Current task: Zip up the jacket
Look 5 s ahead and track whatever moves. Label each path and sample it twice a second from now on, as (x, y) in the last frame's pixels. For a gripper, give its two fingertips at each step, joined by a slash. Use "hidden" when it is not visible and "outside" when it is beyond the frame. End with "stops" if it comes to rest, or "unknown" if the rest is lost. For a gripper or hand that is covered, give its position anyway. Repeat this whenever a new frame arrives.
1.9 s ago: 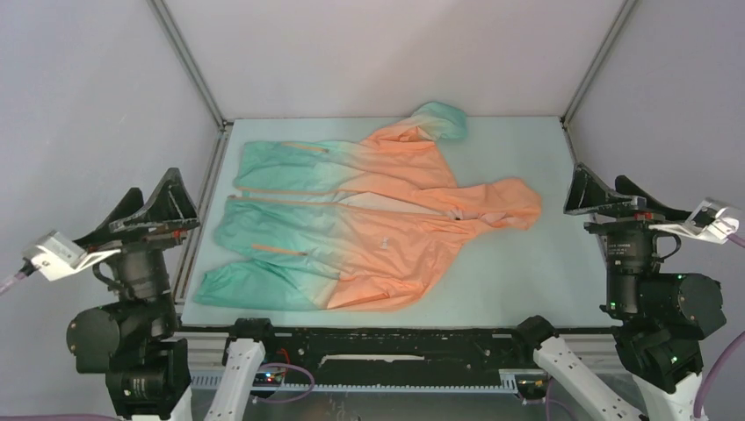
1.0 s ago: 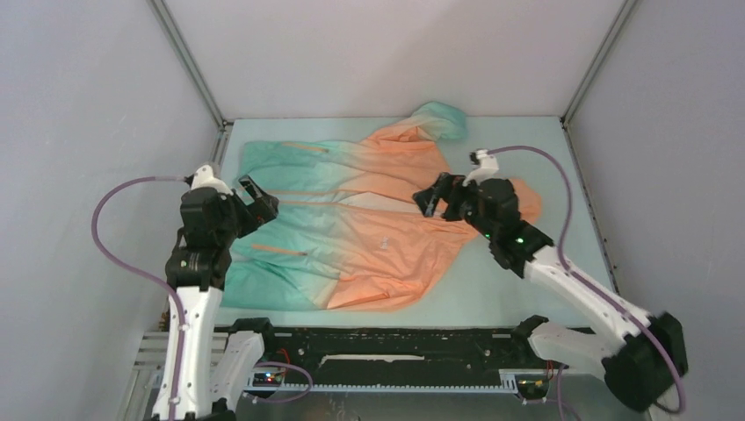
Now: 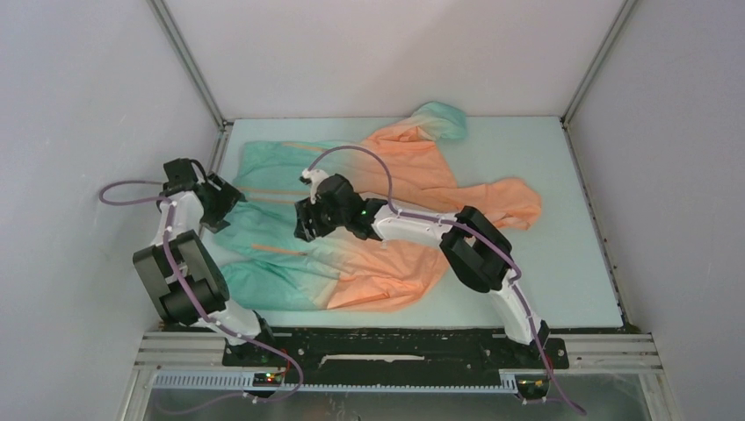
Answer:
teal and orange hooded jacket: (357, 216) (357, 217) (357, 217) (357, 217) (357, 217) (359, 217) (374, 218) (385, 221) stops
robot's left gripper: (230, 222)/(244, 201) (226, 249)/(241, 230) (257, 266)/(265, 256) (262, 261)/(272, 249) (251, 225)/(274, 207) (245, 216)/(271, 199) (243, 210)/(267, 193) (240, 217)/(260, 199) (250, 217)/(262, 204) (252, 218)/(261, 208) (253, 213)/(263, 202)
robot's right gripper: (297, 234)/(312, 226) (332, 254)/(338, 251) (371, 265)/(372, 265) (413, 257)/(430, 258) (444, 253)/(462, 260) (450, 256)/(454, 259) (481, 254)/(481, 254) (501, 253)/(502, 254) (420, 209)/(437, 207) (322, 201)/(331, 198) (297, 207)/(305, 204)

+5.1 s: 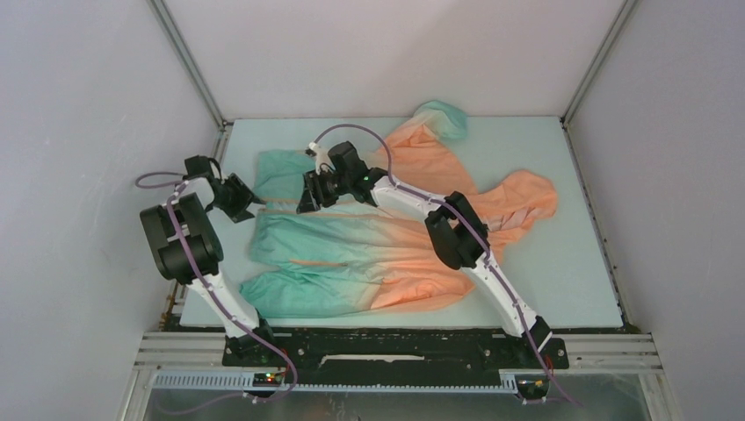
robot's left gripper: (254, 214)/(264, 203) (260, 214)/(264, 208) (267, 213)/(267, 213) (272, 199)/(272, 199) (280, 193)/(280, 193) (286, 192)/(286, 192) (286, 190)/(286, 190) (289, 191)/(289, 191) (290, 190)/(290, 190) (286, 184)/(286, 184) (284, 184)/(284, 184)
robot's right gripper: (298, 211)/(307, 208) (294, 214)/(303, 210) (287, 213)/(296, 210) (289, 210)/(298, 207) (299, 206)/(307, 204) (296, 203)/(301, 201) (293, 197)/(294, 196) (293, 196)/(296, 195) (297, 193)/(300, 189) (294, 200)/(294, 197) (293, 195)/(294, 195)

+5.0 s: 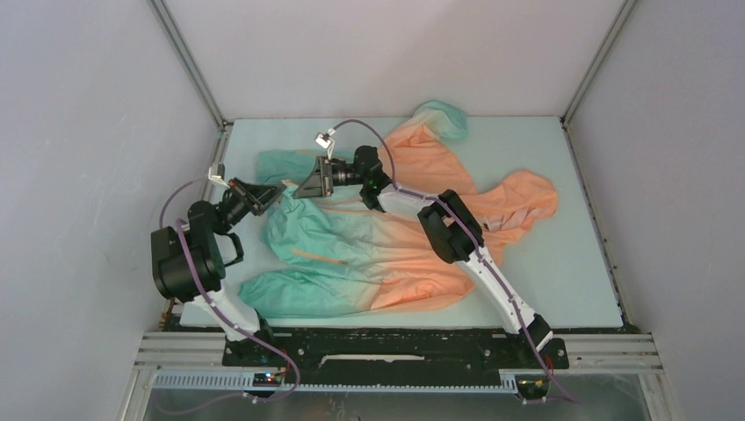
robot's left gripper: (284, 184)/(284, 184) (284, 183)/(284, 183) (284, 183)/(284, 183) (282, 189)/(283, 185) (253, 212)/(262, 201) (240, 195)/(251, 184) (252, 176)/(268, 171) (255, 181)/(274, 178) (255, 190)/(273, 188) (252, 190)/(269, 186) (250, 191)/(266, 186)
robot's right gripper: (293, 195)/(294, 195) (294, 190)/(294, 189) (290, 185)/(290, 185) (291, 188)/(291, 188) (291, 204)/(291, 204) (290, 215)/(290, 215) stops

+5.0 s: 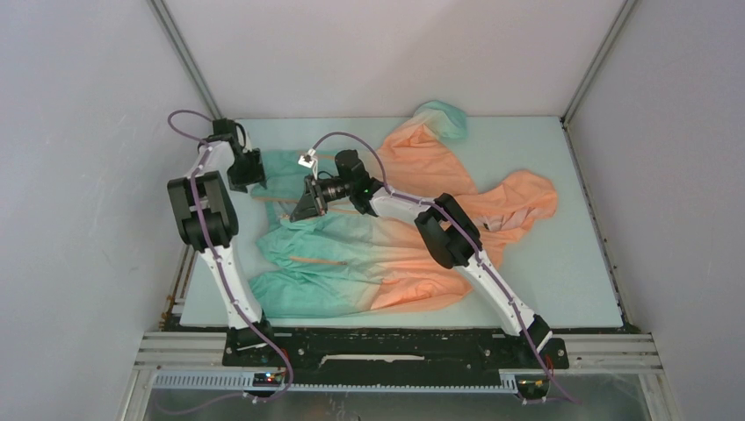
robot's left gripper: (249, 190)/(266, 186) (260, 189)/(263, 188) (258, 182)/(261, 181) (246, 184)/(261, 180) (248, 181)/(264, 181) (258, 195)/(267, 195) (268, 188)/(268, 188) (280, 191)/(280, 191) (292, 202)/(292, 202) (299, 203)/(299, 203) (304, 204)/(304, 204)

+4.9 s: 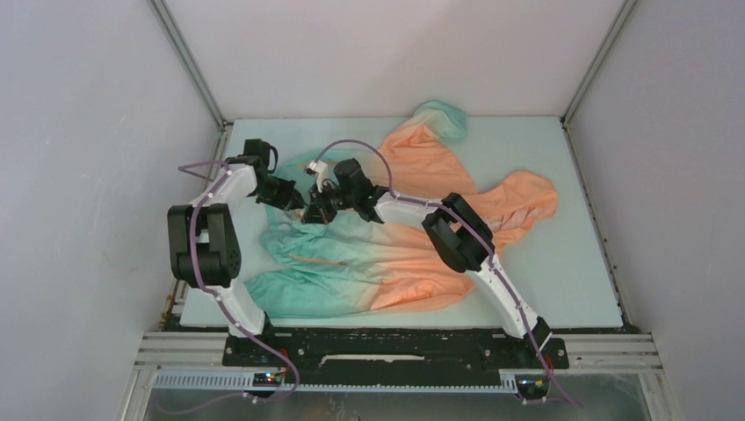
robot's left gripper: (305, 206)/(305, 206) (283, 210)/(300, 186) (282, 232)/(300, 215) (293, 223)/(304, 214) (299, 235)/(303, 228) (298, 225)/(301, 219) (295, 221)/(296, 220) (287, 245)/(287, 245) (282, 270)/(282, 270) (280, 264)/(280, 264) (280, 263)/(280, 263)
robot's right gripper: (303, 221)/(303, 221) (305, 228)/(305, 228) (303, 223)/(303, 223) (306, 223)/(306, 223) (305, 223)/(305, 223) (303, 220)/(303, 220) (301, 221)/(301, 221) (290, 203)/(297, 199) (300, 202)/(315, 192) (319, 214)/(335, 201) (330, 201)/(331, 201)

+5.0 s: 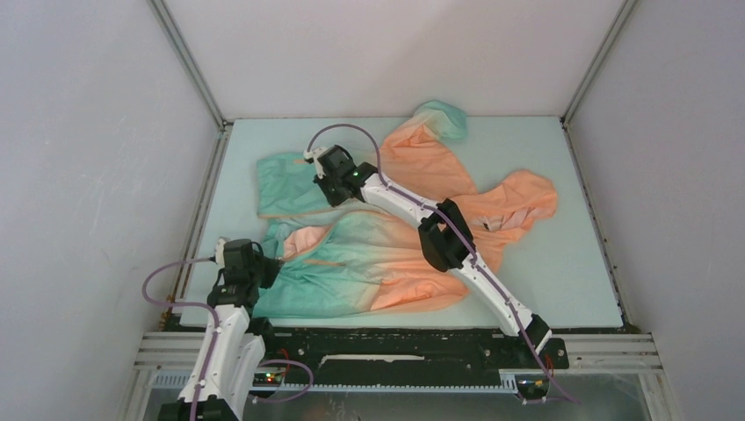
robot's right gripper: (330, 201)/(331, 201) (332, 202)/(345, 190) (356, 197)/(365, 189) (369, 179)/(369, 179) (358, 189)/(377, 179) (364, 197)/(372, 192) (376, 184)/(376, 184) (400, 188)/(413, 183) (311, 189)/(325, 179) (310, 217)/(321, 210) (307, 220)/(315, 214)

